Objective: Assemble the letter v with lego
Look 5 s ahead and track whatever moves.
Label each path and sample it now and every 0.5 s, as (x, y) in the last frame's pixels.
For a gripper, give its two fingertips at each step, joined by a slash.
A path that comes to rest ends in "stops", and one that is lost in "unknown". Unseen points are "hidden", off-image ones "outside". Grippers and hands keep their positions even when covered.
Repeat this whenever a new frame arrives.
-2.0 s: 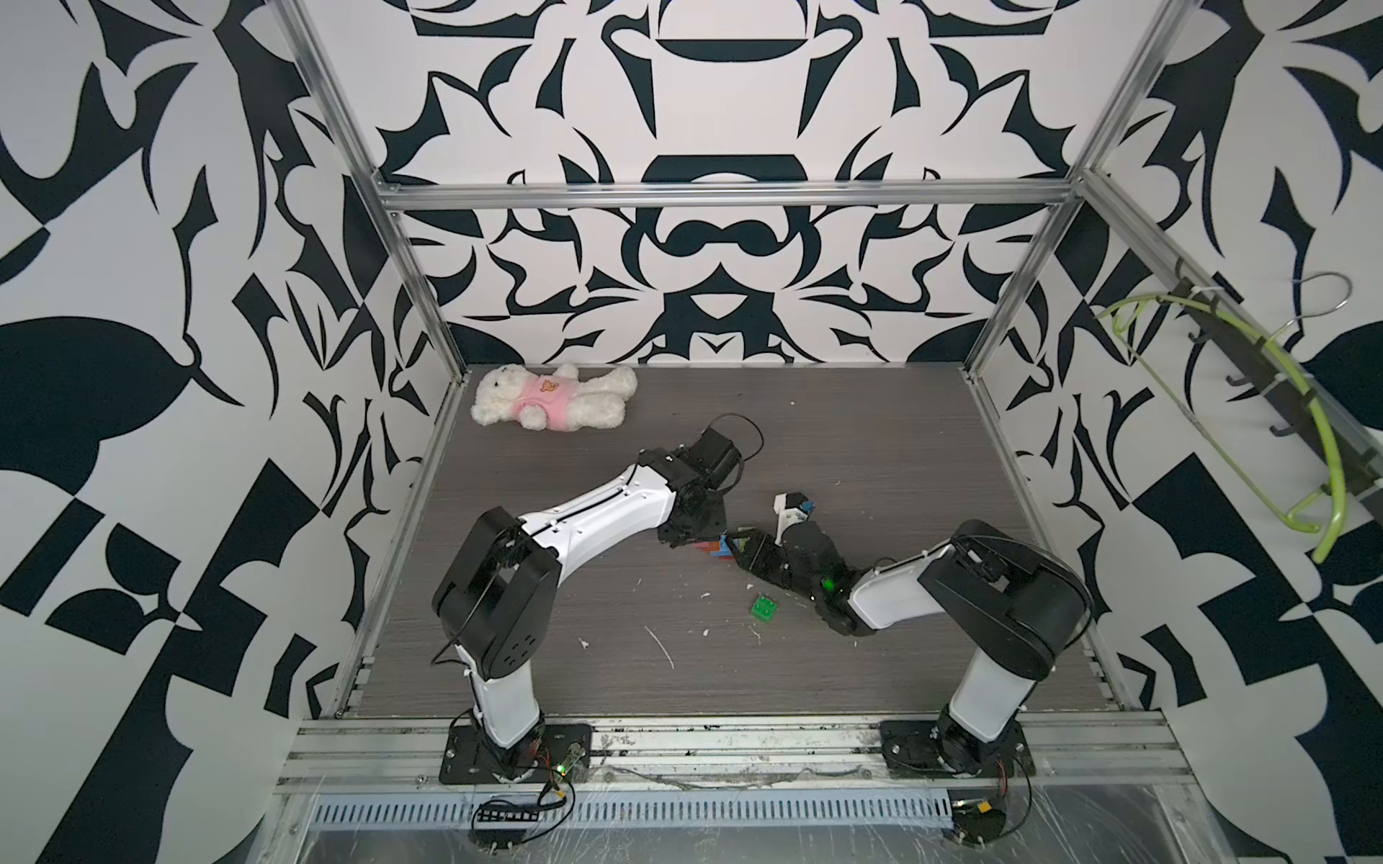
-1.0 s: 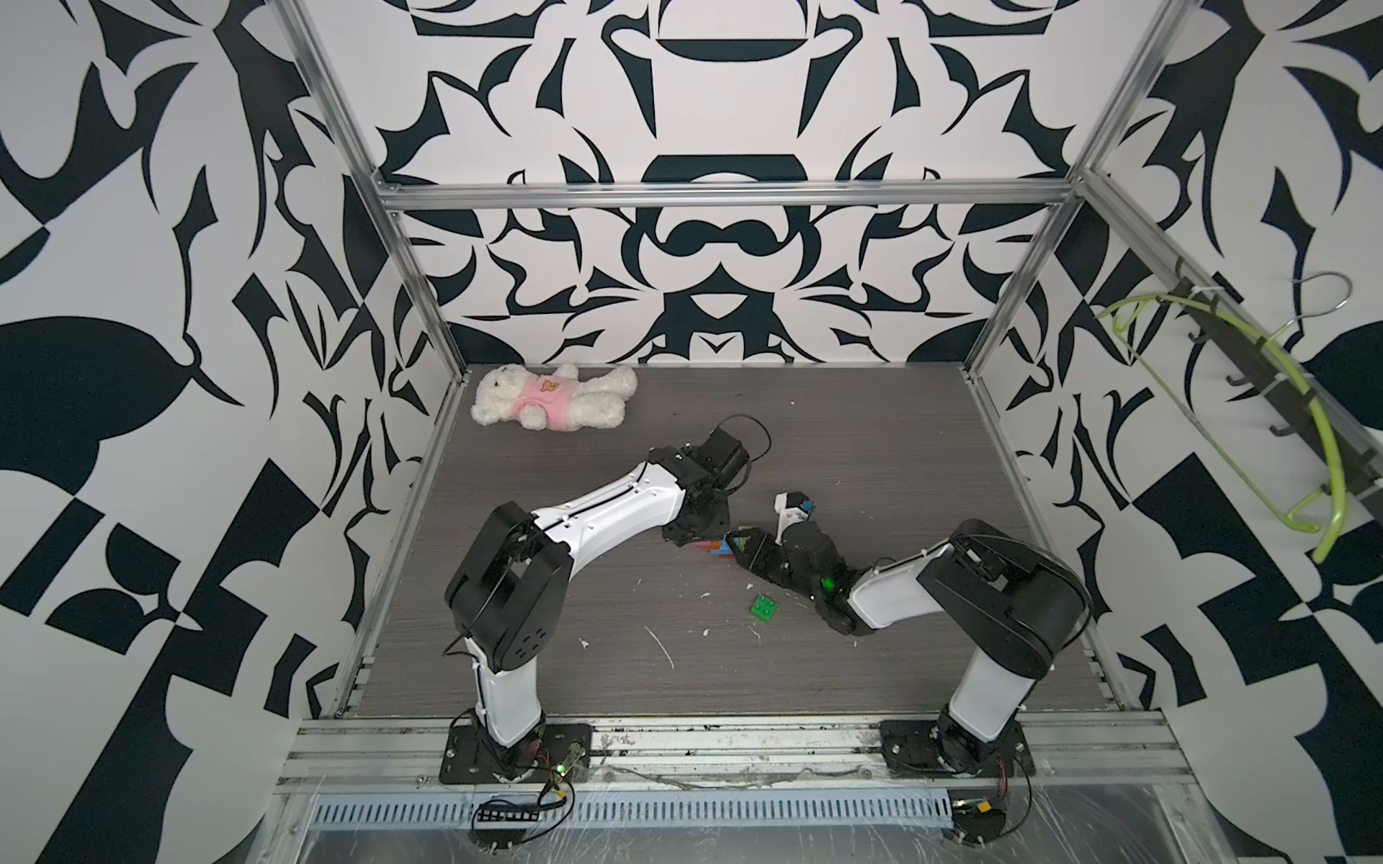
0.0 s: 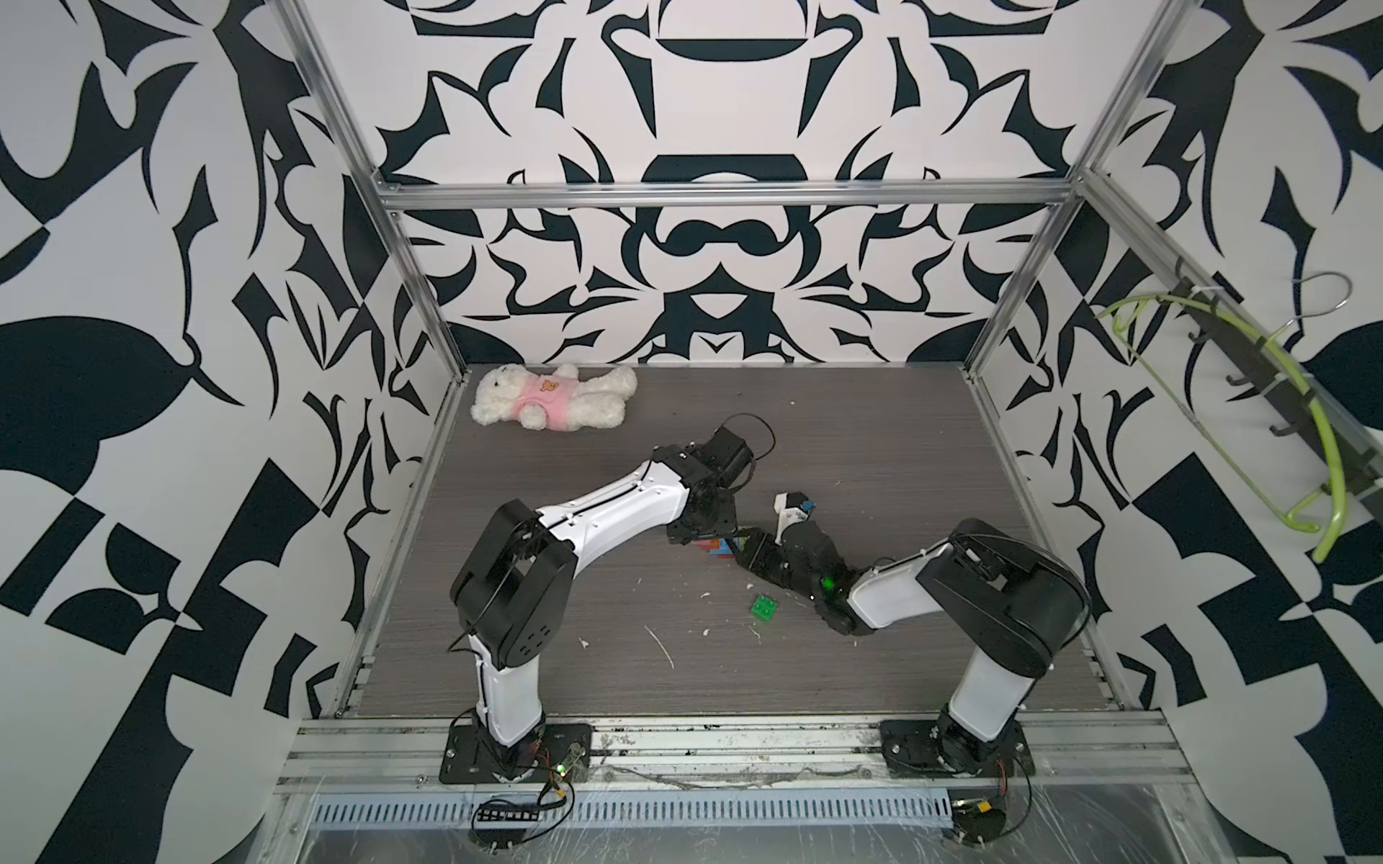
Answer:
left gripper: (696, 542)/(709, 531) (705, 516)/(726, 512) (678, 518)/(672, 477) (652, 530)/(649, 487) (643, 522)/(639, 481) (640, 515)/(636, 474) (634, 518)/(628, 475) (633, 514)/(619, 481) (639, 485)/(612, 469) stops
right gripper: (730, 551)/(735, 534) (728, 551)/(733, 534) (733, 557)/(733, 529) (752, 559)/(778, 575) (739, 569)/(777, 585) (724, 563)/(761, 574) (722, 560)/(757, 569) (720, 558)/(755, 570) (711, 557)/(745, 570) (701, 549)/(729, 562) (702, 544)/(726, 558)

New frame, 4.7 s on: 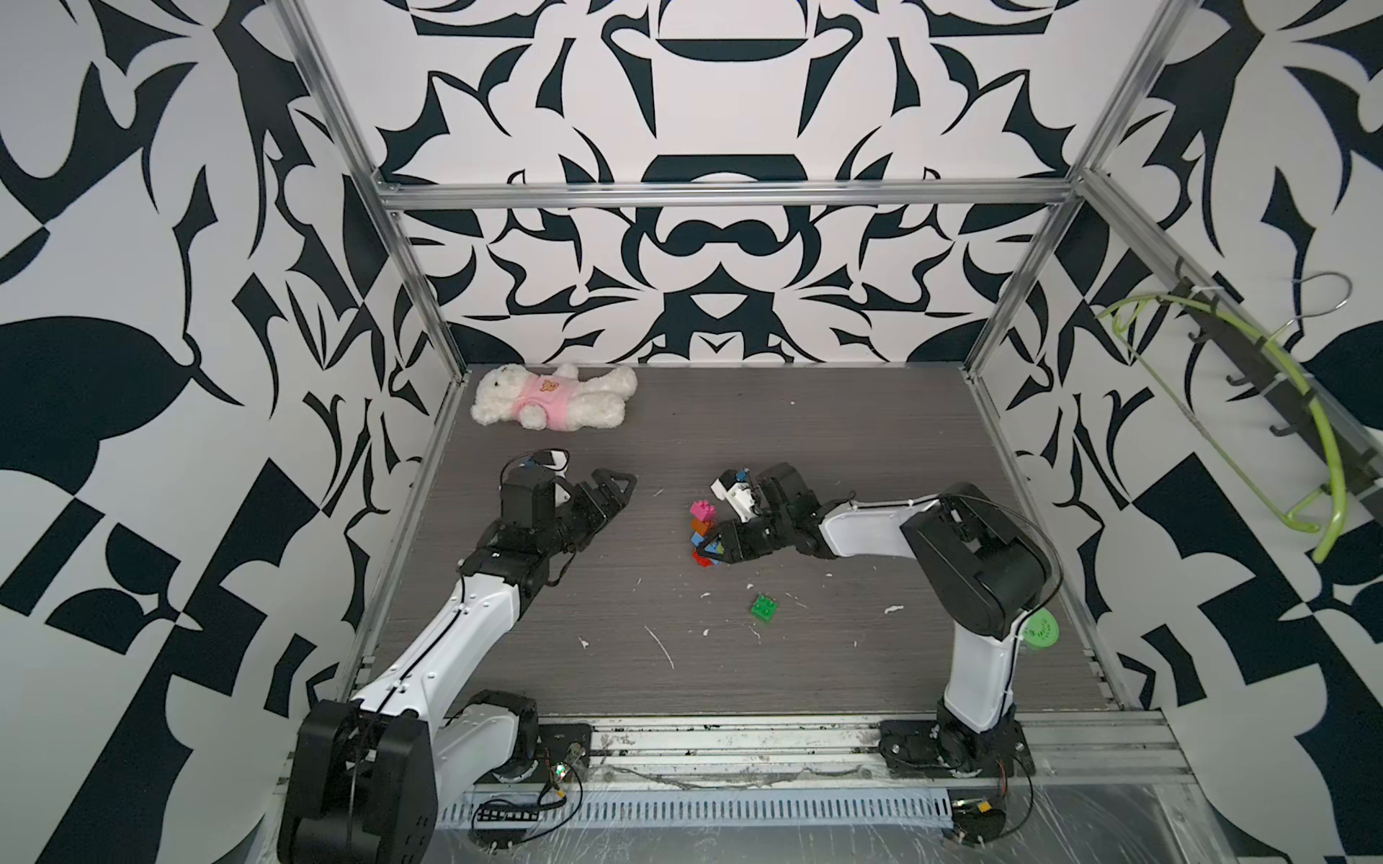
multicolored lego assembly: (711, 536) (718, 534) (726, 534) (735, 534) stops
green lego brick: (763, 609) (763, 609) (763, 609) (763, 609) hidden hidden hidden hidden (751, 541) (733, 527) (735, 528)
left gripper: (633, 486)/(607, 469) (626, 488)/(600, 471) (620, 491)/(594, 473) (622, 493)/(596, 476) (633, 497)/(606, 479) (644, 500)/(616, 482) (655, 503)/(627, 484) (674, 507)/(648, 489) (709, 517)/(691, 497) (735, 523)/(728, 501) (737, 525)/(731, 505)
right gripper: (698, 546)/(724, 559) (704, 543)/(727, 557) (710, 540)/(731, 555) (716, 547)/(737, 561) (728, 572)/(750, 591) (740, 596)/(763, 620) (750, 614)/(774, 641) (750, 586)/(772, 609) (743, 539)/(757, 556) (735, 528)/(741, 543) (736, 527)/(745, 542)

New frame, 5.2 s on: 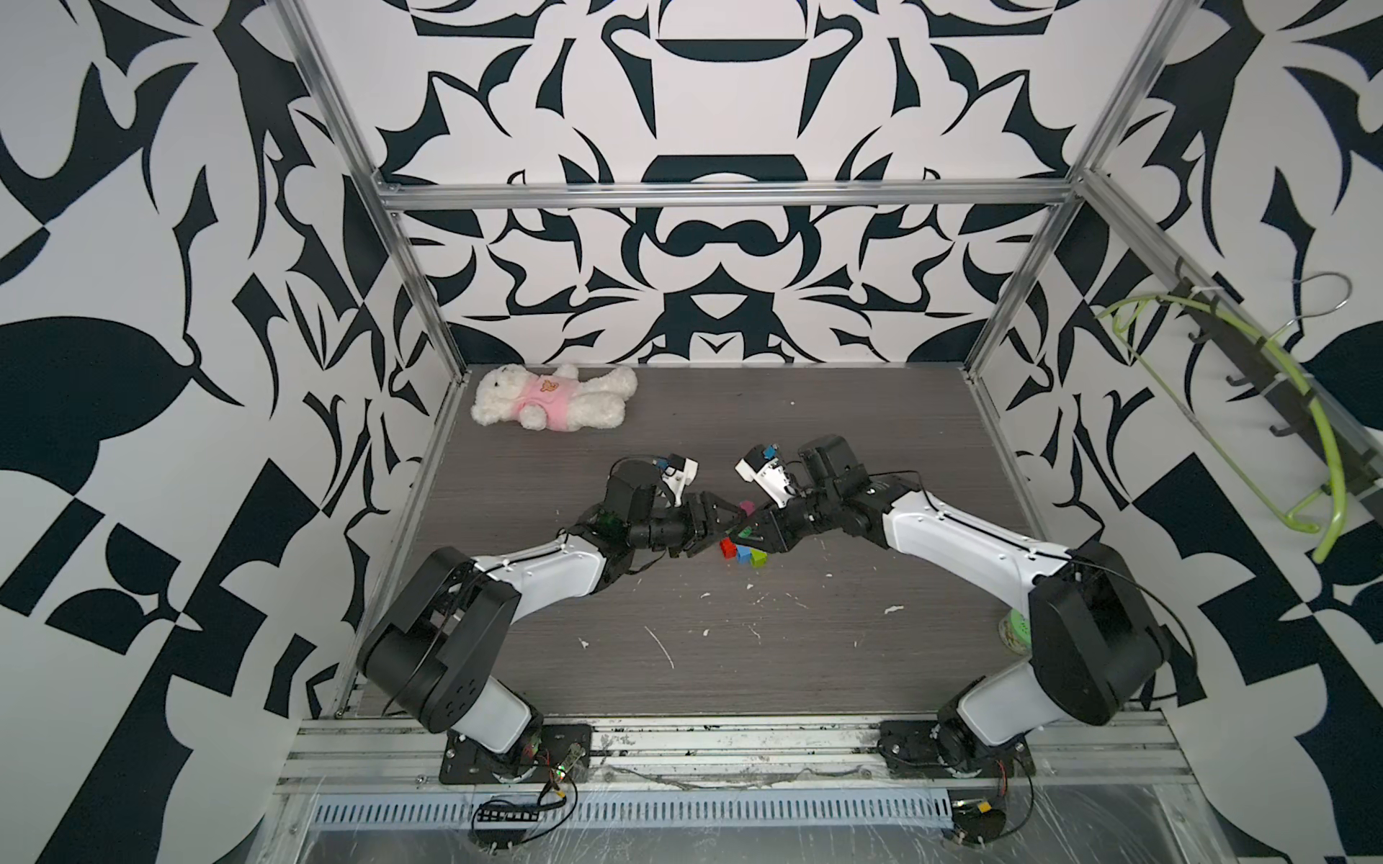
green lego brick: (737, 529) (740, 532) (724, 534) (705, 529) (704, 529) hidden (782, 540) hidden hidden (776, 559) (776, 558)
left gripper: (739, 527)/(733, 508) (739, 533)/(736, 515) (721, 537)/(723, 520) (700, 535)/(708, 516) (698, 534)/(707, 516) (688, 539)/(714, 489) (661, 524)/(695, 476) (667, 519)/(694, 481) (684, 520)/(704, 490) stops
right gripper: (737, 527)/(748, 542) (738, 529)/(752, 547) (735, 557)/(759, 579) (718, 582)/(742, 604) (701, 543)/(719, 555) (715, 551)/(731, 563) (773, 545)/(787, 552) (787, 559)/(802, 566) (776, 560)/(792, 568) stops

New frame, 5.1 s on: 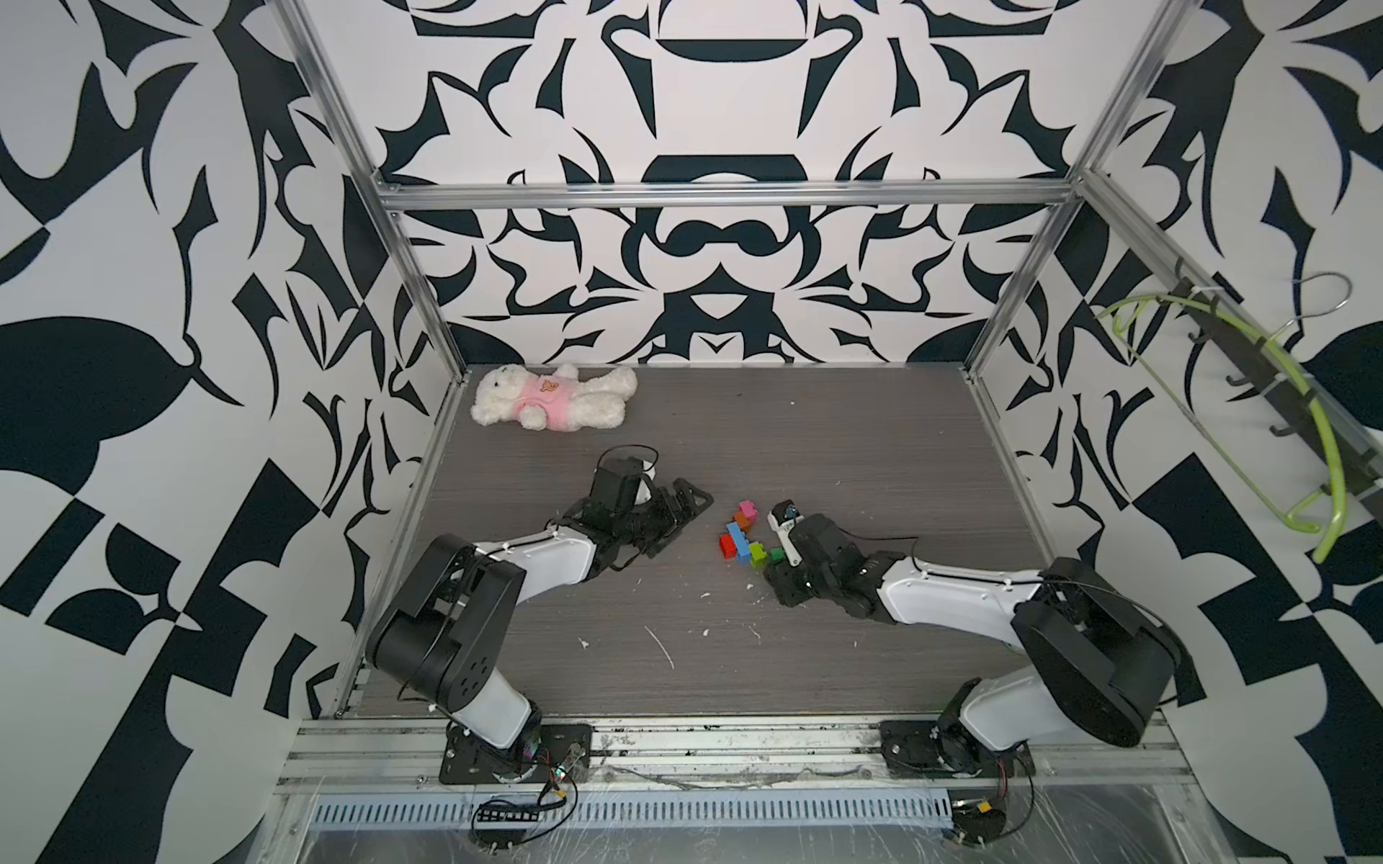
left gripper: (689, 523)/(711, 495) (689, 523)/(711, 495) (689, 523)/(711, 496) (689, 523)/(711, 497) (689, 523)/(711, 497) (689, 523)/(711, 497) (689, 525)/(711, 499) (687, 527)/(708, 501) (684, 528)/(706, 501) (668, 534)/(688, 503) (605, 534)/(600, 498)
right gripper: (767, 562)/(784, 559) (761, 562)/(780, 560) (755, 562)/(775, 561) (750, 562)/(771, 562) (745, 564)/(769, 561) (744, 563)/(769, 559) (746, 562)/(769, 557) (743, 559)/(769, 555) (743, 560)/(770, 555) (749, 559)/(778, 550) (823, 541)/(826, 510)

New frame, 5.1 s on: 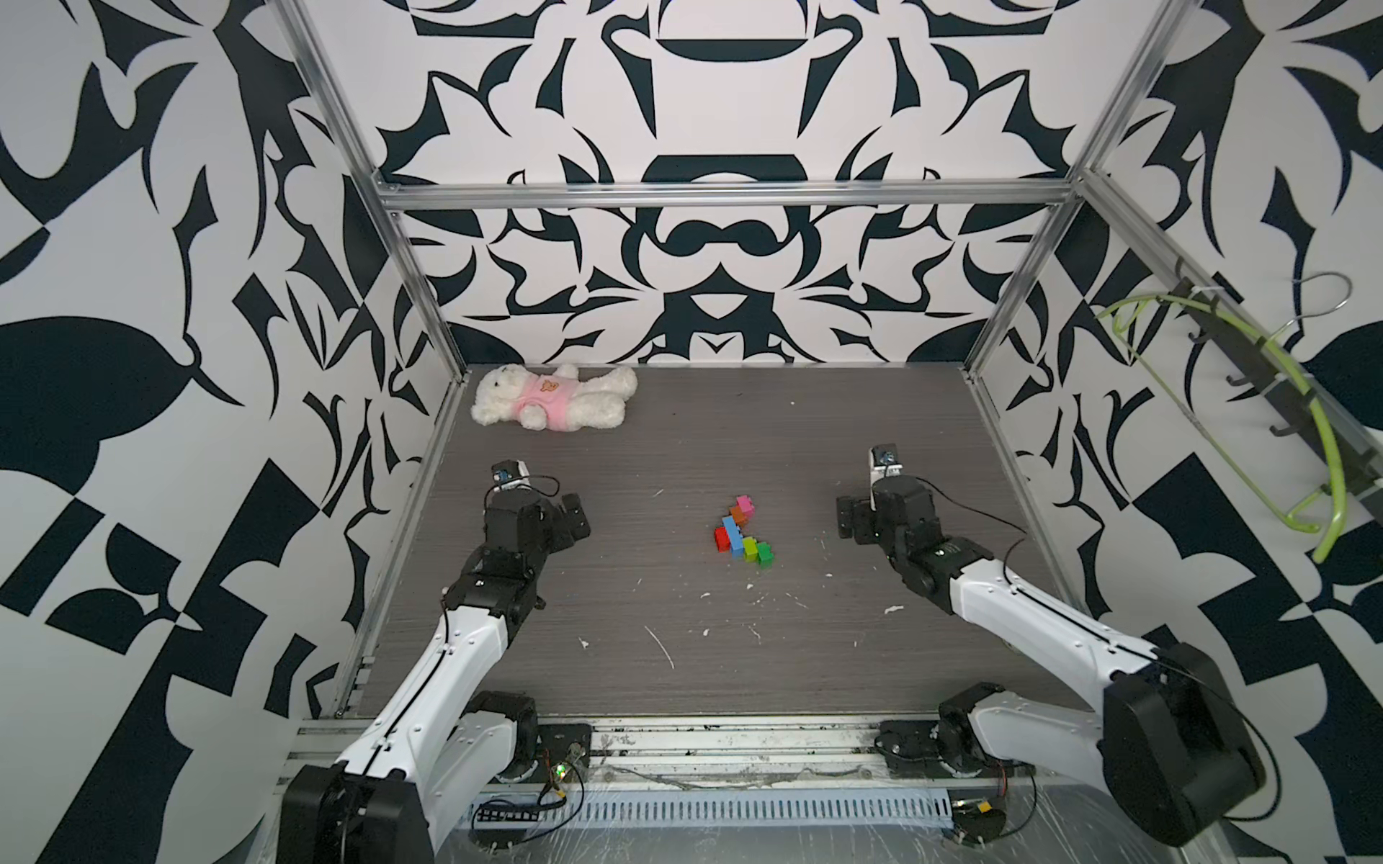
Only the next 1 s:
right gripper: (843, 536)/(838, 499) (858, 532)/(857, 496) (873, 529)/(875, 492)

